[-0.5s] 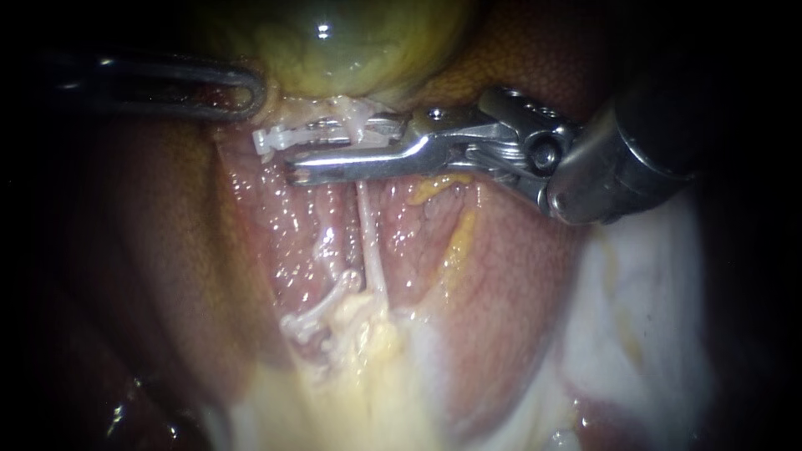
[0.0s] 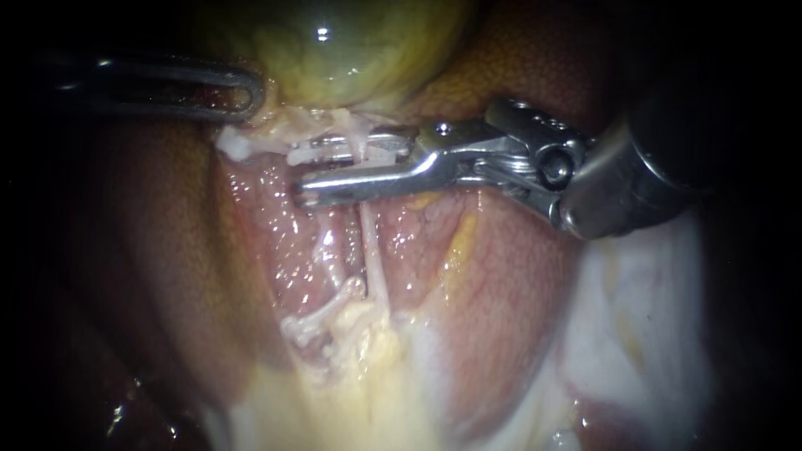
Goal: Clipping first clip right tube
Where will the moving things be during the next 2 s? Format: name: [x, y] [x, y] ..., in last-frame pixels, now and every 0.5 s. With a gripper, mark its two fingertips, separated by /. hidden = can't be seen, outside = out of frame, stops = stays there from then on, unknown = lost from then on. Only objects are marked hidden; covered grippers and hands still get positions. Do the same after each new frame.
white surgical clip: [343, 159] [345, 222] [360, 278] [355, 291] [351, 303]
right gripper: [298, 193]/[298, 147] [303, 261]/[292, 205] [322, 326]/[305, 266] [313, 328]/[301, 289] [305, 331]/[298, 312]

